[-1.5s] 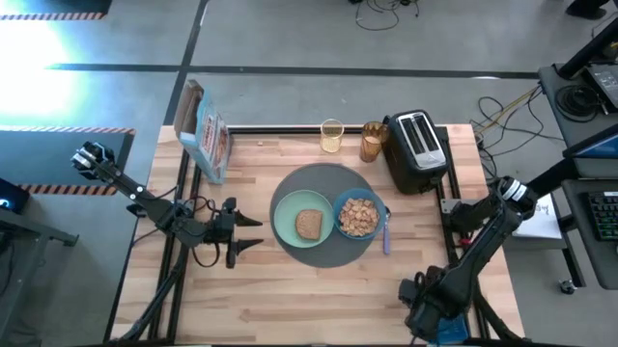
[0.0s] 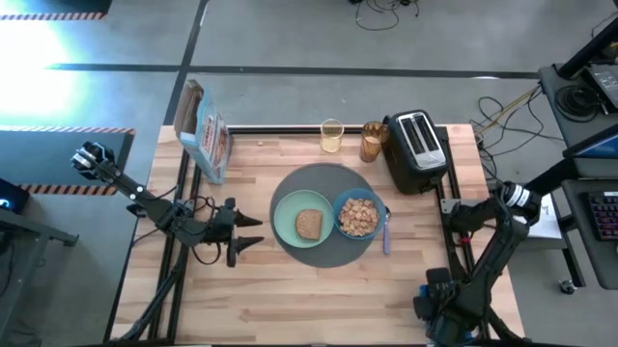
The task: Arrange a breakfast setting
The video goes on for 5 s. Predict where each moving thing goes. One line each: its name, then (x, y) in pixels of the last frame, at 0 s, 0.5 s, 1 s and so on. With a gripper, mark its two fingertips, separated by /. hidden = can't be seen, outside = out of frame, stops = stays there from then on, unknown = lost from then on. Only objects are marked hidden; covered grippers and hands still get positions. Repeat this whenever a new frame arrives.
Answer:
robot's right gripper: (442, 316)/(438, 299) (444, 317)/(443, 300) (445, 325)/(442, 306) (452, 328)/(448, 310) (444, 334)/(445, 315) (434, 336)/(440, 320) (453, 344)/(451, 325) (453, 338)/(452, 319) (447, 333)/(449, 320) (452, 339)/(455, 326) (445, 324)/(451, 314)

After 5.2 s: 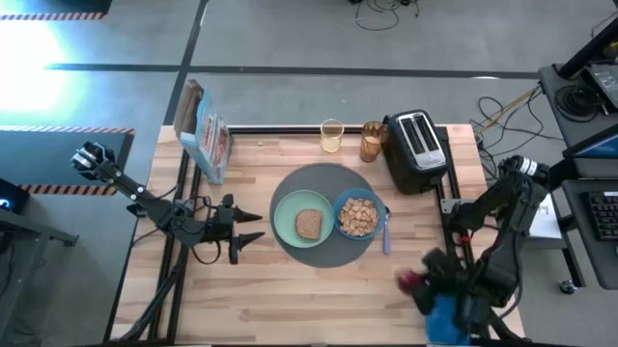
red apple: (408, 282) (357, 239) (305, 196) (290, 203) (286, 205) (287, 206) (286, 211) (286, 215) stops
robot's right gripper: (415, 293)/(422, 285) (349, 211)/(358, 203) (304, 197)/(312, 190) (288, 205)/(295, 198) (286, 208)/(293, 201) (285, 210)/(295, 199) (288, 210)/(300, 196) (320, 223)/(329, 206) (346, 223)/(354, 206) (362, 216)/(368, 201) (365, 218)/(370, 204)

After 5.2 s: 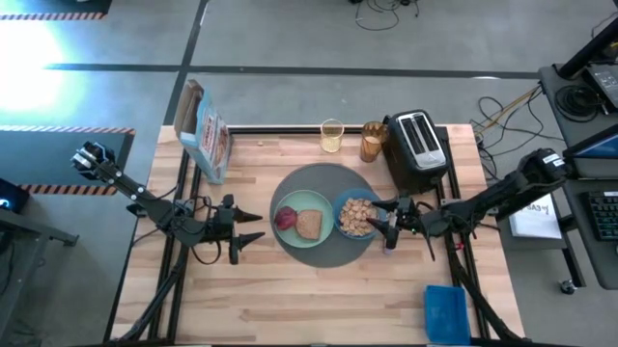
robot's right gripper: (365, 218)/(370, 204) (365, 218)/(370, 204) (364, 216)/(369, 202) (361, 187)/(372, 176) (376, 158)/(393, 154) (367, 151)/(385, 146) (359, 150)/(374, 142) (364, 145)/(378, 138) (363, 145)/(372, 140) (365, 135)/(365, 135) (364, 139)/(365, 138)

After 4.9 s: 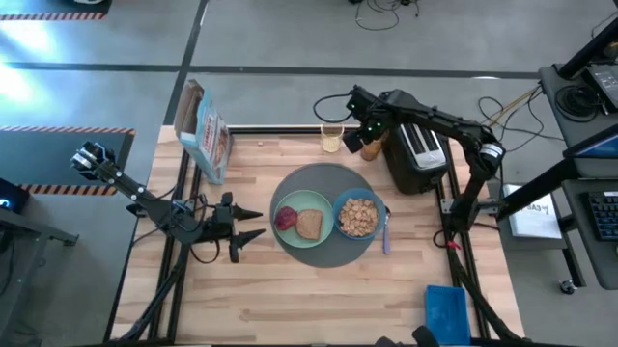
amber cup: (373, 141) (373, 142) (364, 144) (340, 157) (335, 162) (334, 165) stops
robot's right gripper: (364, 137)/(364, 137) (362, 142)/(365, 140) (360, 143)/(360, 143) (331, 166)/(331, 166) (329, 171)/(329, 171) (328, 171)/(328, 171) (325, 172)/(325, 172) (325, 174)/(325, 174) (325, 176)/(327, 172) (332, 167)/(336, 161) (356, 181)/(360, 174)

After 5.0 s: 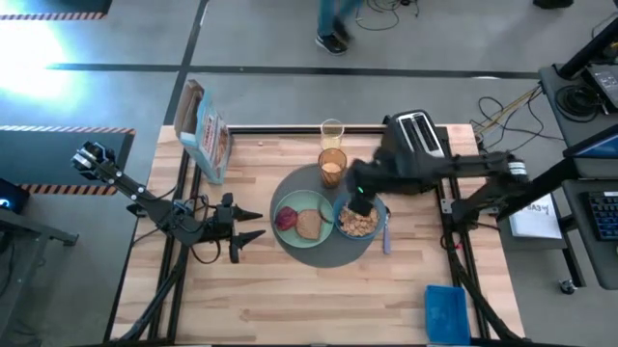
robot's left gripper: (263, 217)/(265, 230) (263, 216)/(265, 230) (264, 221)/(265, 235) (263, 220)/(265, 234) (241, 188)/(242, 199) (219, 167)/(218, 176) (229, 179)/(228, 188) (237, 189)/(240, 200) stops
robot's right gripper: (356, 181)/(360, 174) (358, 219)/(359, 213) (370, 219)/(371, 213) stops

